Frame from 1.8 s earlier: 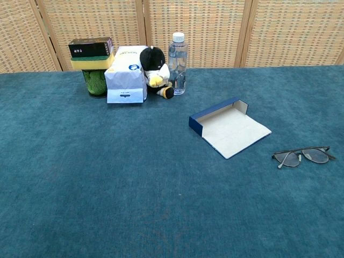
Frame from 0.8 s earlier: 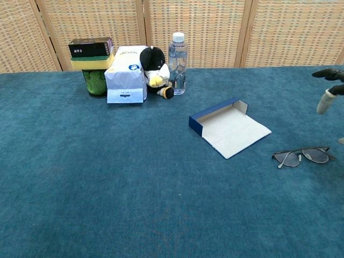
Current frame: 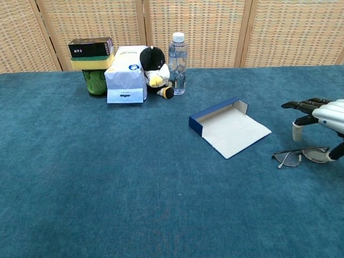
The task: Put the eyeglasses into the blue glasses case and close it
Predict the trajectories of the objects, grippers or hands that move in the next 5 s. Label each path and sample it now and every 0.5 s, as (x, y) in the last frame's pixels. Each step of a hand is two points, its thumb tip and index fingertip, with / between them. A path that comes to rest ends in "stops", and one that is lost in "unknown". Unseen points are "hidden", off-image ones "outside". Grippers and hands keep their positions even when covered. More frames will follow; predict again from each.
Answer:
dark-framed eyeglasses: (303, 156) (303, 156) (302, 155) (295, 143) (273, 120) (254, 117) (243, 121) (233, 121) (230, 123) stops
five-fingered robot hand: (314, 156)/(297, 139) (306, 155)/(297, 146) (300, 153)/(297, 148) (292, 140)/(291, 136) (271, 117)/(269, 113) (253, 114)/(250, 109) (242, 117)/(238, 112) (232, 117)/(229, 112) (230, 118)/(222, 109) (229, 116)/(204, 92) (213, 93)/(189, 86)

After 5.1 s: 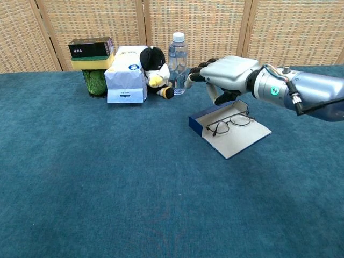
dark-framed eyeglasses: (230, 124) (230, 124) (236, 126) (262, 138) (276, 145) (282, 148) (282, 148) (282, 148) (282, 148) (282, 147) (282, 144)
blue glasses case: (230, 127) (230, 127) (238, 130) (262, 143) (275, 151) (280, 154) (280, 154) (280, 154) (280, 154) (280, 149) (280, 142)
five-fingered robot hand: (209, 87)/(187, 87) (205, 95)/(192, 103) (221, 103)/(213, 109) (246, 110)/(237, 111) (269, 112)/(247, 94) (277, 131)/(253, 102) (275, 160)/(255, 130) (277, 177)/(257, 149) (278, 184)/(260, 157) (278, 177)/(262, 157) (278, 164)/(266, 153)

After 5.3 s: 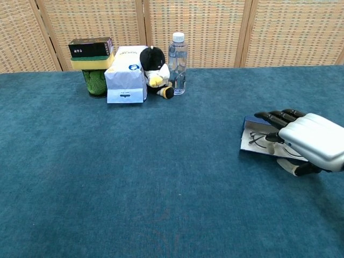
dark-framed eyeglasses: (282, 145) hidden hidden (288, 172) hidden hidden hidden hidden hidden hidden hidden
blue glasses case: (280, 140) (278, 150) (282, 163) (285, 173) (280, 173) (276, 170) (276, 170) (276, 170) (275, 169) stops
five-fingered robot hand: (278, 160)/(270, 152) (279, 159)/(274, 149) (293, 164)/(285, 155) (298, 168)/(288, 160) (288, 167)/(273, 155) (282, 165)/(252, 130) (297, 176)/(246, 125) (297, 185)/(243, 139) (285, 181)/(252, 153) (282, 180)/(255, 156) (303, 169)/(253, 119)

